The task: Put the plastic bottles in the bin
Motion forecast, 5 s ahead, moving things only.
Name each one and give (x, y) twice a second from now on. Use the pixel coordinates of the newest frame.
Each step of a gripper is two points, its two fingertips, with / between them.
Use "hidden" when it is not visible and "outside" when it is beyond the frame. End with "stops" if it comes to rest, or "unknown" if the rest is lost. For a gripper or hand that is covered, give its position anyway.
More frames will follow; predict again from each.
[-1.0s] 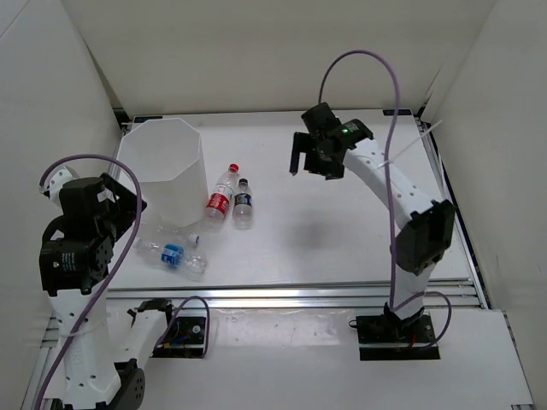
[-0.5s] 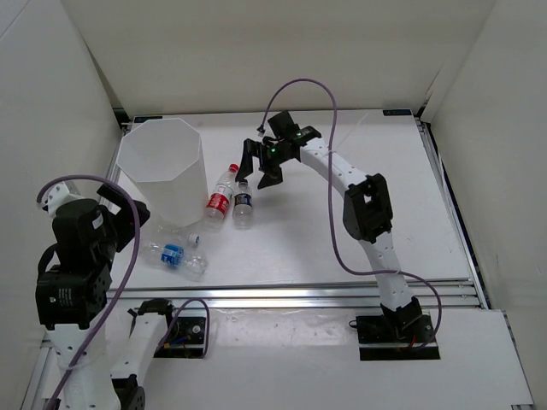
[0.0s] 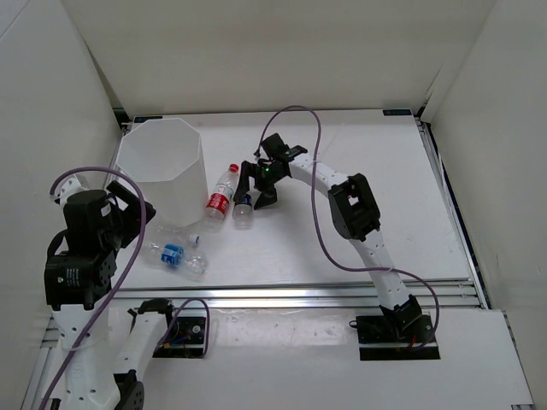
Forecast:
small bottle with black label: (243, 204) (249, 183) (212, 85) hidden hidden hidden hidden hidden hidden hidden hidden
bottle with red label and cap: (221, 197) (221, 197) (221, 197) (221, 197) (221, 197) (221, 197) (221, 197) (239, 196) (237, 124) (190, 122) (155, 182)
robot's left gripper: (123, 230)/(148, 203) (116, 226)/(141, 198) (111, 243)/(131, 211) (114, 245)/(135, 213) (126, 256)/(141, 224) (131, 259)/(141, 225) (129, 255)/(143, 222) (127, 255)/(143, 222) (136, 259)/(148, 226) (148, 265)/(163, 235) (154, 271)/(168, 241)
robot's right gripper: (235, 200)/(254, 208) (241, 186)/(252, 192) (171, 97)/(181, 95) (187, 101)/(211, 97) (253, 164)/(269, 178) (244, 174)/(258, 191) (219, 182)/(233, 197) (235, 188)/(240, 194) (250, 92)/(256, 97) (186, 110)/(195, 106) (219, 74)/(250, 61)

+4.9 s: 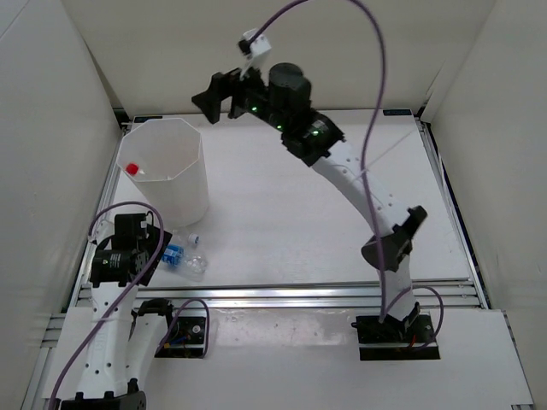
bottle with blue label: (174, 255) (174, 255) (169, 254) (128, 177) (162, 152) (167, 157) (165, 158) (166, 156) stops
clear unlabelled bottle: (165, 233) (165, 233) (165, 233) (165, 233) (164, 234) (164, 235) (164, 235) (163, 233) (162, 236) (149, 225) (115, 152)
robot's left gripper: (151, 269)/(166, 239) (161, 273)/(171, 244) (163, 270)/(169, 252) (103, 183)/(111, 160) (109, 159)/(132, 130) (140, 247)/(146, 216) (159, 255)/(160, 228) (155, 252)/(155, 226) (151, 239)/(153, 221) (145, 241)/(146, 226) (81, 130)/(89, 114)
robot's right gripper: (195, 96)/(223, 81) (261, 86)/(293, 76) (275, 105)/(304, 100) (277, 106)/(305, 101) (283, 117)/(311, 111) (285, 123)/(311, 119) (291, 121)/(311, 122) (298, 118)/(317, 121) (301, 115)/(320, 121) (298, 117)/(317, 124) (294, 117)/(311, 126)

